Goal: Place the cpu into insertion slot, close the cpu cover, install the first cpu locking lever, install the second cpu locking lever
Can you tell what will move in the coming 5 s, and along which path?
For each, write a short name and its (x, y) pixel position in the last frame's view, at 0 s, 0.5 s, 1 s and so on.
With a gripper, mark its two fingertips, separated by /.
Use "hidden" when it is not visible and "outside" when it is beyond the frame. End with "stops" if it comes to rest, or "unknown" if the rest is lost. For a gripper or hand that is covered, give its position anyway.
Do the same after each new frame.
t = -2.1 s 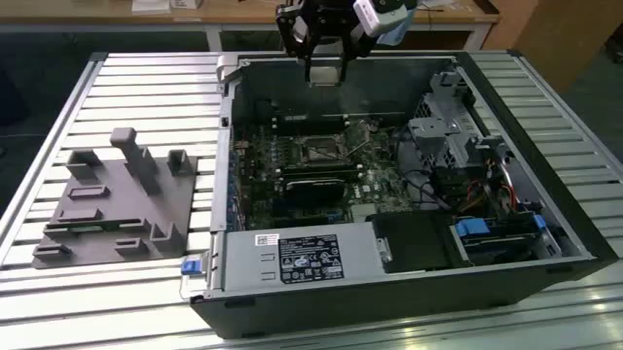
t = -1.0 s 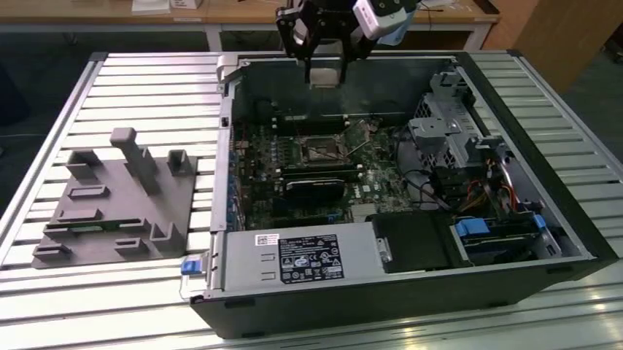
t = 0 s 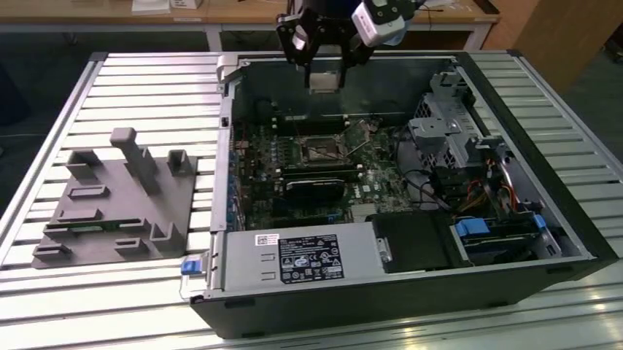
silver square CPU: (323, 83) (323, 86) (323, 89) (323, 93) (322, 97) (322, 101) (321, 105) (321, 108) (321, 112) (321, 115) (320, 119)
gripper: (337, 93)/(309, 93) (337, 96)/(309, 96) (336, 99)/(308, 99) (336, 103)/(308, 103) (335, 107)/(308, 107) (335, 110)/(308, 111) (334, 114)/(308, 115) (334, 118)/(307, 118) (333, 120)/(307, 121) (333, 123)/(307, 124) (333, 126)/(307, 126)

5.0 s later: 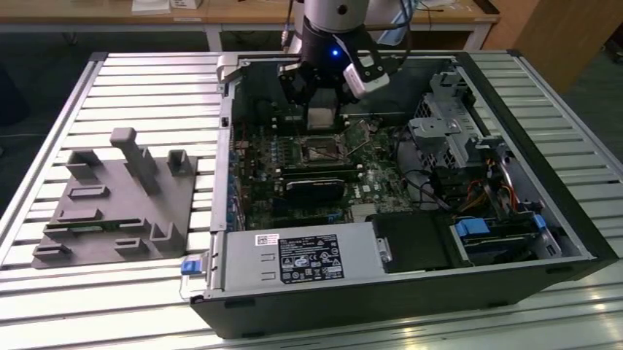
silver square CPU: (320, 119) (320, 122) (320, 125) (319, 128) (319, 131) (318, 134) (318, 137) stops
gripper: (333, 126)/(307, 126) (332, 129)/(307, 129) (332, 132)/(307, 132) (331, 135)/(307, 136) (331, 138)/(307, 139) (331, 141)/(307, 141) (331, 143)/(307, 144) stops

